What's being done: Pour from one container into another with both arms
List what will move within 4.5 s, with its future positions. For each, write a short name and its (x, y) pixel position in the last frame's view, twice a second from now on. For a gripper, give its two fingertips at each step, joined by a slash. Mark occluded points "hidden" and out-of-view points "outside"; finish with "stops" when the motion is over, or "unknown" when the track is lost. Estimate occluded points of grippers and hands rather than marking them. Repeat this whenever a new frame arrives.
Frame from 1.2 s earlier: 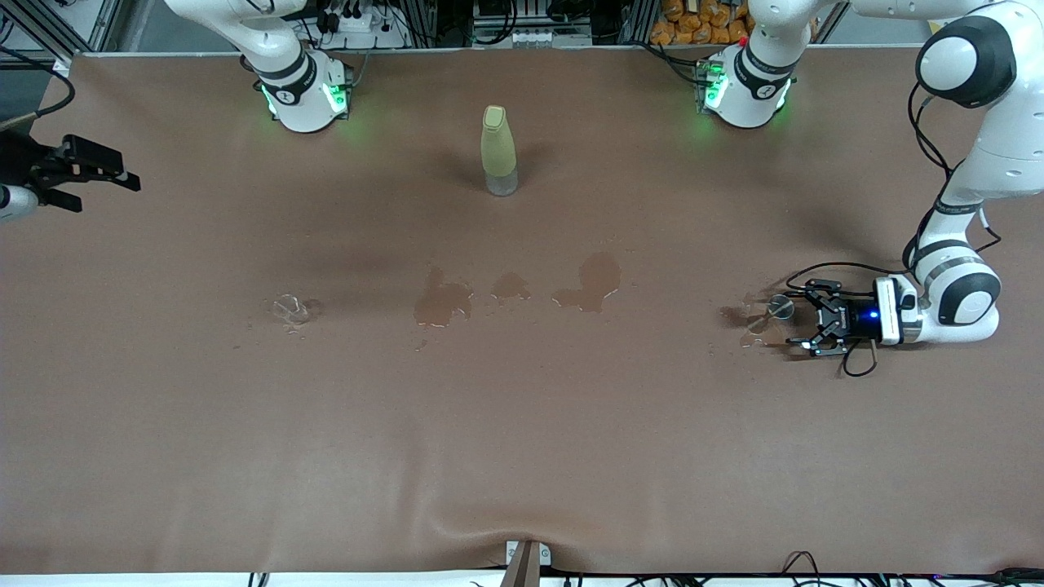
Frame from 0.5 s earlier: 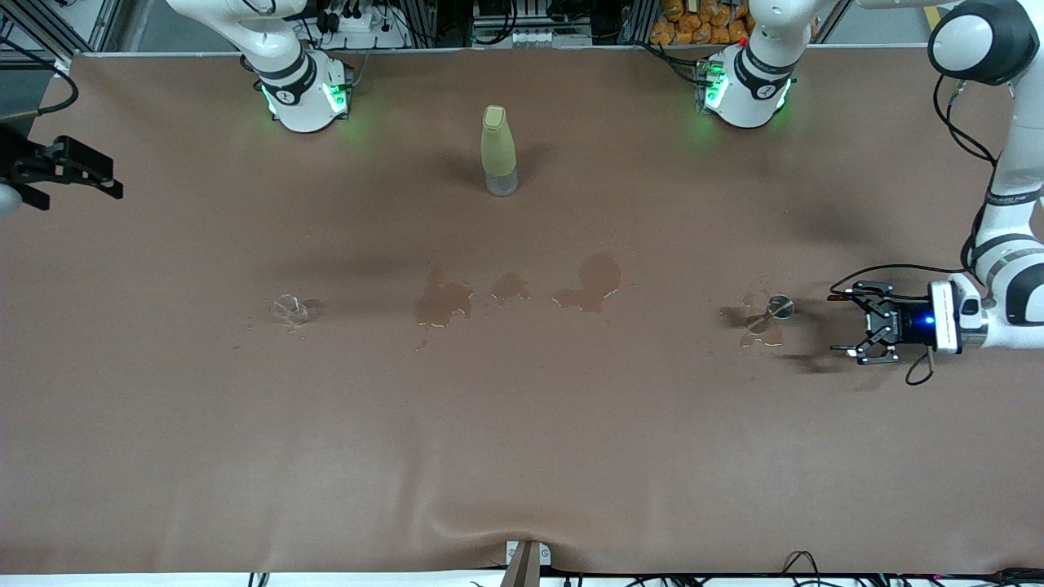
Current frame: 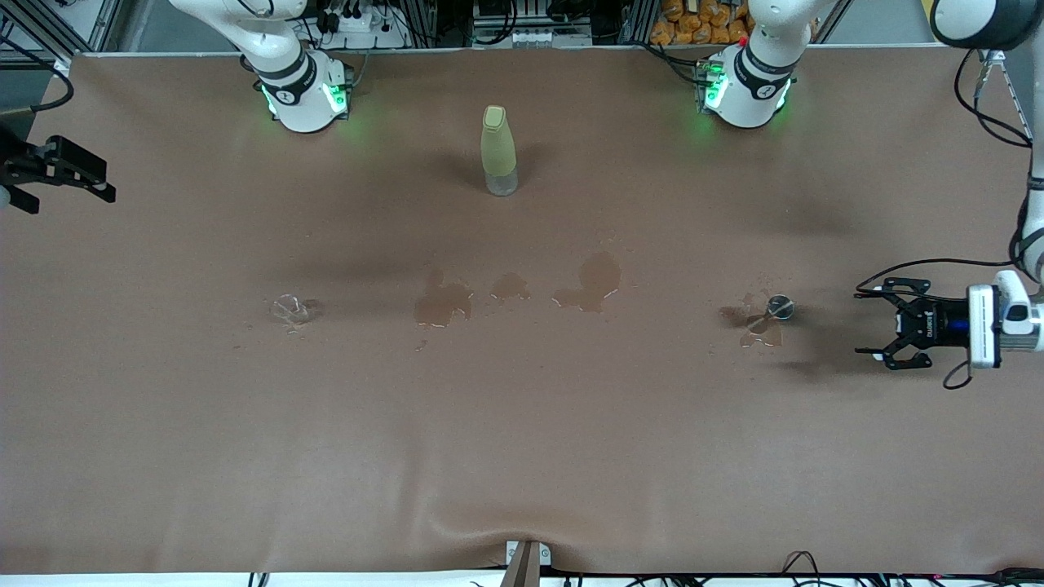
robot's left gripper: (855, 298)/(856, 348) (854, 293)/(857, 347) (839, 301)/(854, 353) (826, 297)/(849, 344) (837, 304)/(880, 345) (866, 298)/(924, 323) (878, 283)/(938, 285) (875, 238)/(946, 235) (910, 240)/(977, 239) (900, 241)/(967, 241)
robot's right gripper: (41, 207)/(112, 196) (36, 201)/(106, 199) (22, 200)/(93, 199) (21, 200)/(92, 199) (24, 200)/(95, 200) (23, 200)/(94, 200) (17, 201)/(87, 201) (14, 206)/(86, 205) stops

